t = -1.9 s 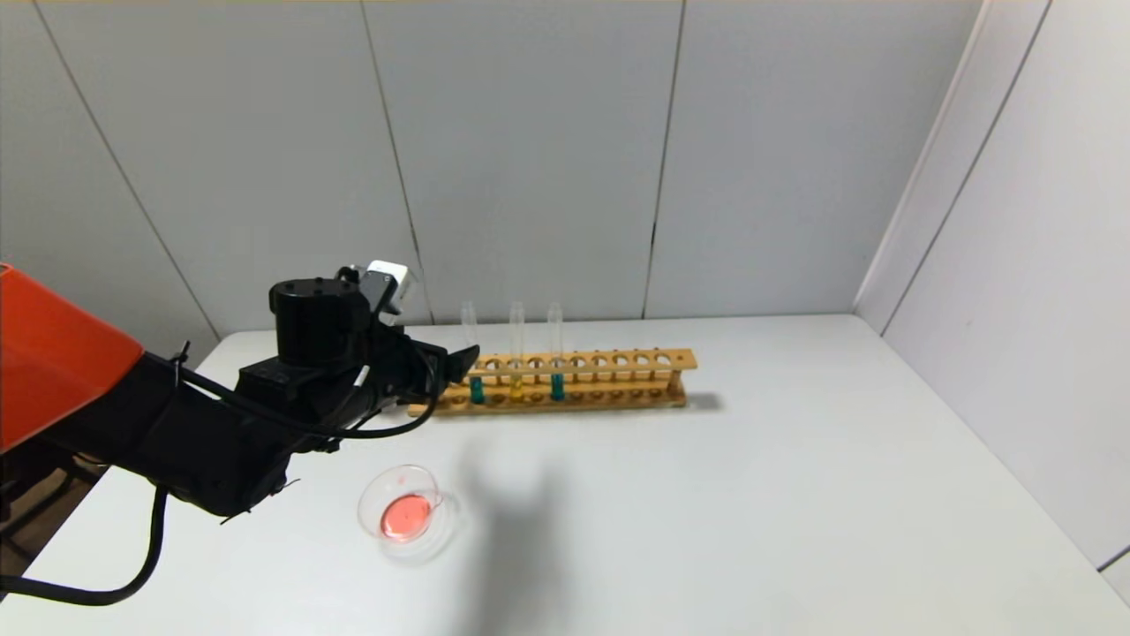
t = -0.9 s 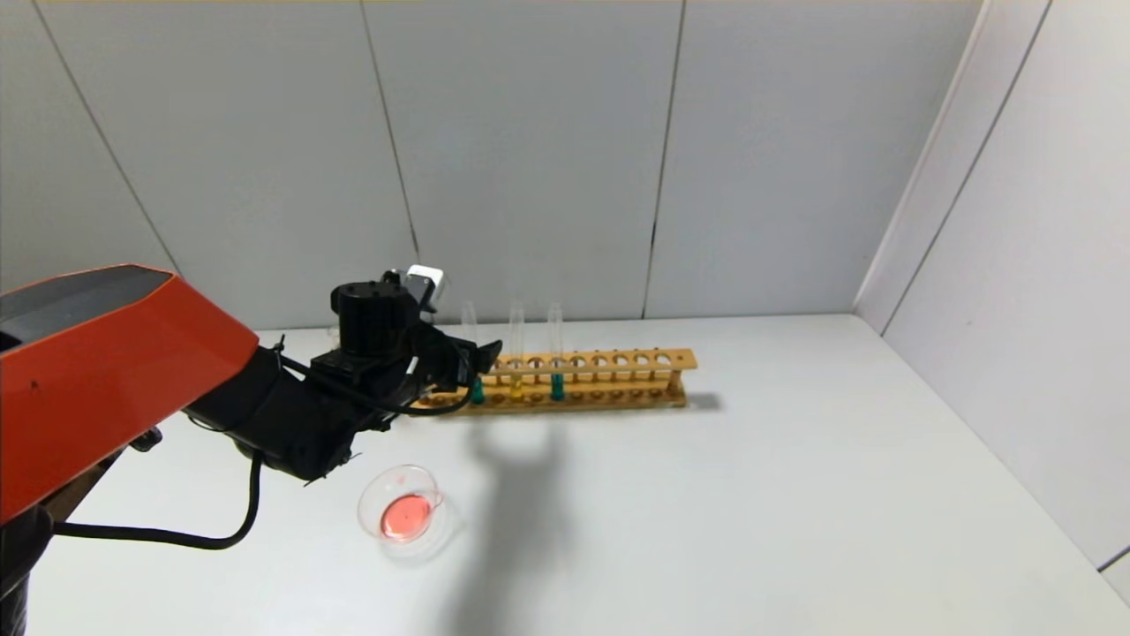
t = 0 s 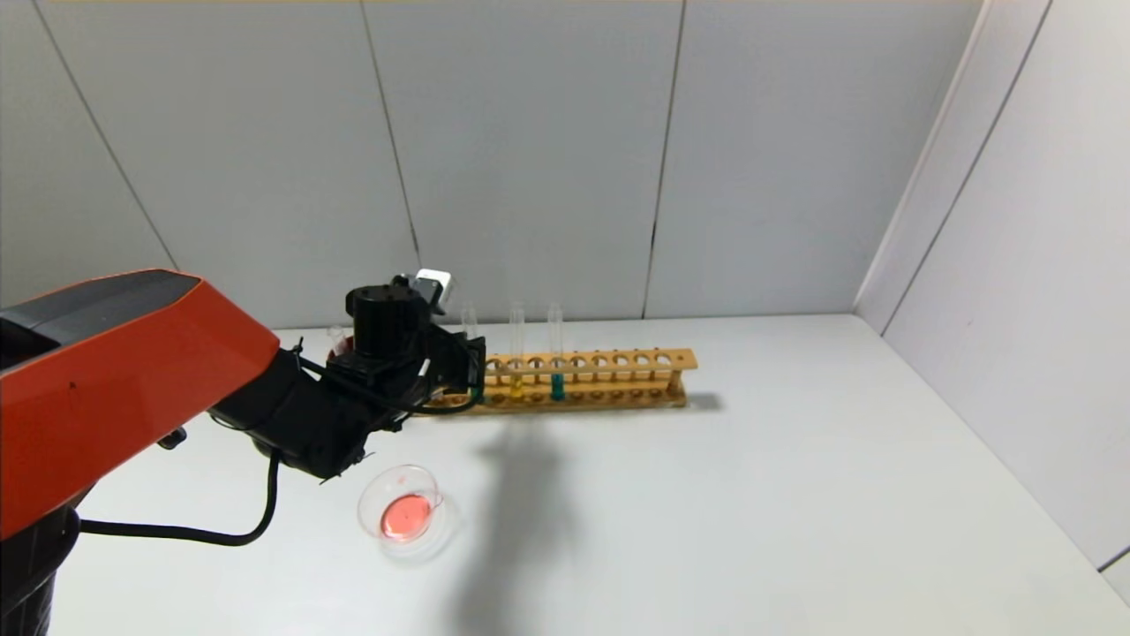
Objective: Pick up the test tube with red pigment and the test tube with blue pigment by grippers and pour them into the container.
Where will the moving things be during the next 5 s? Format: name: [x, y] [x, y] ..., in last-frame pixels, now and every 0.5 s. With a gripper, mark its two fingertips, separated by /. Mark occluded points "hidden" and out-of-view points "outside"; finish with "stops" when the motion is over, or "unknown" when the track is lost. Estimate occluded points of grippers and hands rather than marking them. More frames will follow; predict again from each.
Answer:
test tube with blue pigment: [473, 353] [475, 350] [471, 334] [463, 305] [451, 291] [422, 302] [379, 329] [341, 351] [336, 368] [338, 384] [340, 401]
robot's left gripper: [471, 339]/[483, 342] [477, 341]/[486, 343] [472, 320]/[482, 321] [462, 293]/[472, 295] [448, 268]/[459, 270] [416, 279]/[428, 282] [375, 319]/[387, 322] [334, 339]/[346, 342] [323, 361]/[335, 367] [332, 379]/[343, 388] [349, 390]/[357, 401]

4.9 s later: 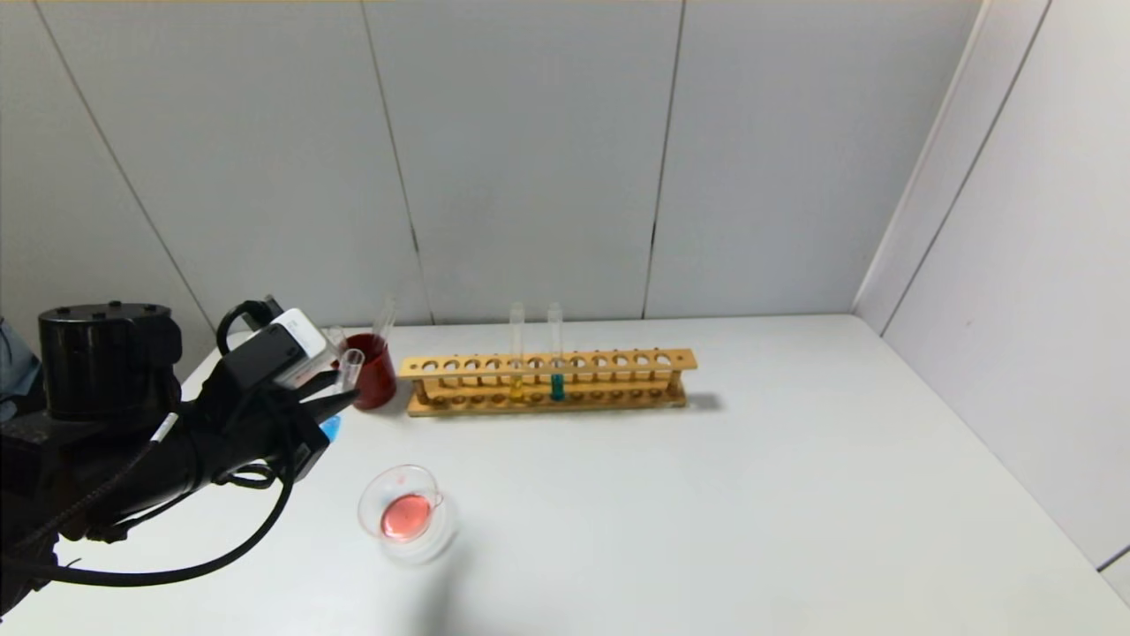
test tube with blue pigment: [341, 397] [337, 421] [328, 428] [314, 429] [315, 430] [319, 434] [333, 429] [346, 424] [358, 420] [362, 417] [366, 414]
robot's left gripper: [344, 386]/[353, 396] [346, 412]/[351, 424] [340, 426]/[343, 439] [325, 428]/[327, 443] [326, 429]/[327, 443] [332, 436]/[331, 450] [353, 427]/[351, 441] [359, 430]/[356, 443] [368, 428]/[365, 441] stops

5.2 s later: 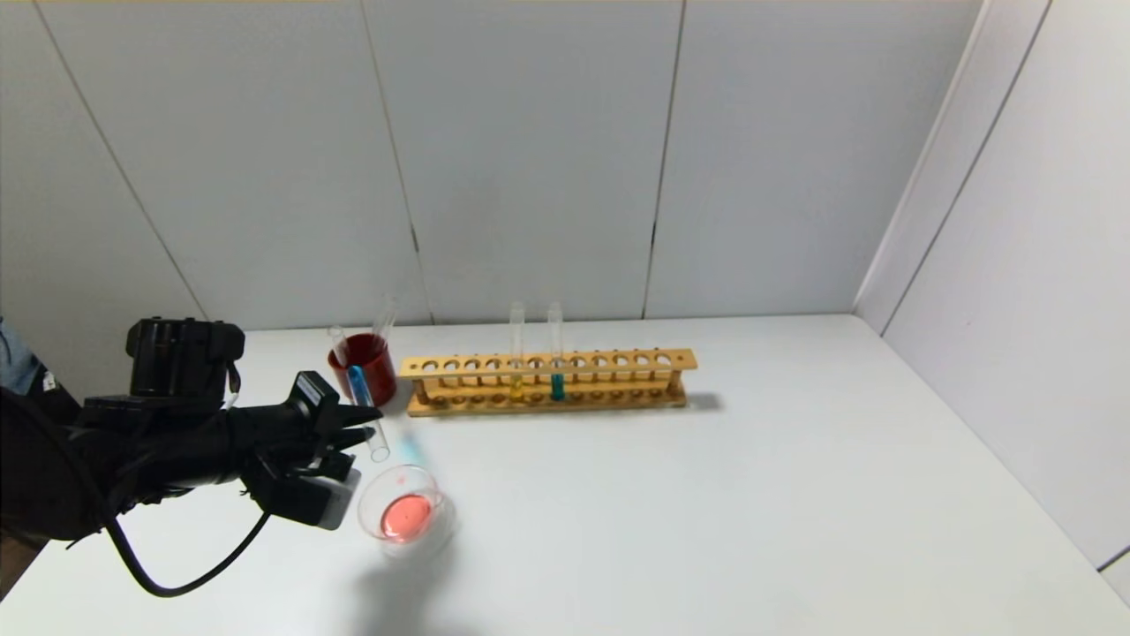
test tube with blue pigment: [367, 413] [372, 409] [376, 405] [380, 403] [383, 405] [386, 408] [393, 408] [397, 398] [399, 385] [401, 374] [399, 356]
robot's left gripper: [377, 421]/[373, 432] [381, 408]/[376, 419] [386, 421]/[381, 431] [385, 418]/[379, 427] [389, 415]/[383, 423] [391, 420]/[385, 428] [395, 426]/[389, 434] [401, 412]/[395, 419] [402, 400]/[395, 406] [402, 389]/[396, 394] [399, 373]/[393, 378]

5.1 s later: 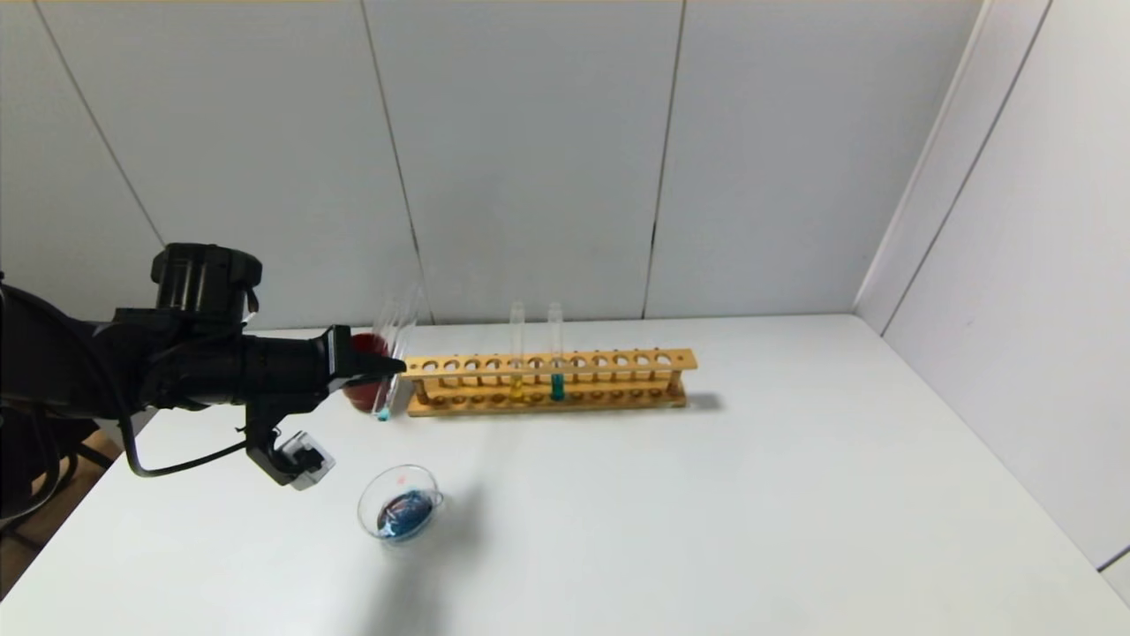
test tube with blue pigment: [399, 353] [398, 347] [396, 342] [392, 331] [387, 324] [379, 328] [356, 306] [321, 235] [301, 201] [306, 224] [318, 264]
robot's left gripper: [400, 371]/[394, 376] [397, 359]/[391, 363] [395, 365]/[389, 370] [391, 349]/[385, 354] [387, 343]/[380, 348] [382, 346]/[376, 351] [360, 336]/[354, 342] [322, 212]/[324, 225] [291, 183]/[302, 193] [296, 201]/[308, 203] [301, 237]/[312, 238]

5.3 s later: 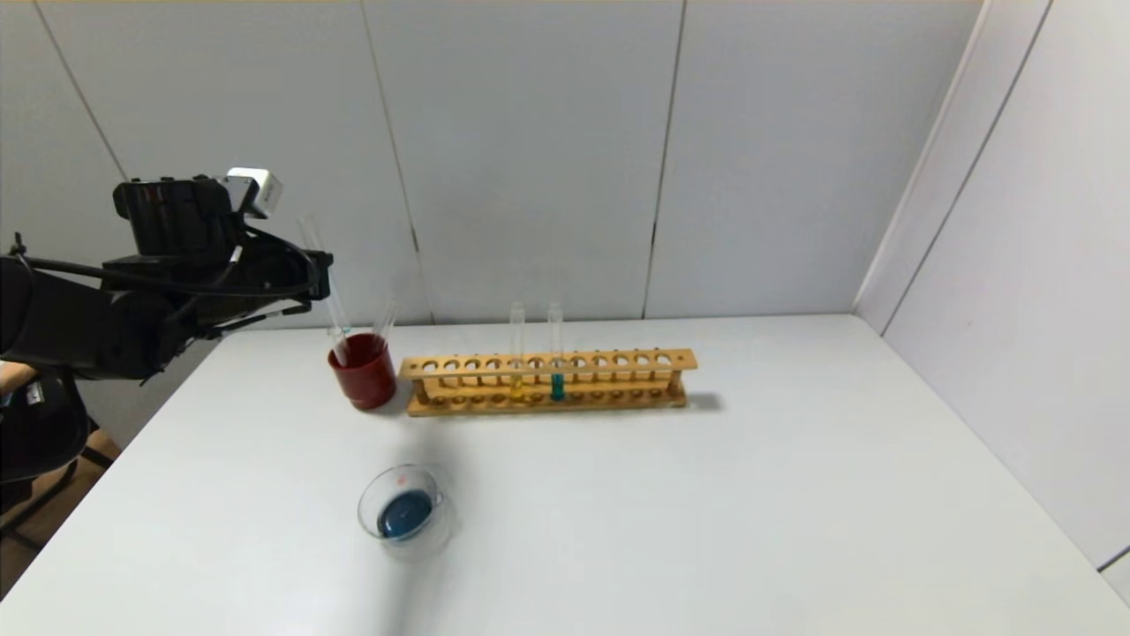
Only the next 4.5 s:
test tube with blue pigment: [327, 291] [337, 315] [347, 338] [357, 344] stops
robot's left gripper: [319, 260]/[330, 261] [329, 277]/[339, 278] [334, 291]/[349, 291] [312, 282]/[370, 285] [269, 227]/[345, 232] [97, 176]/[211, 179] outside outside outside outside

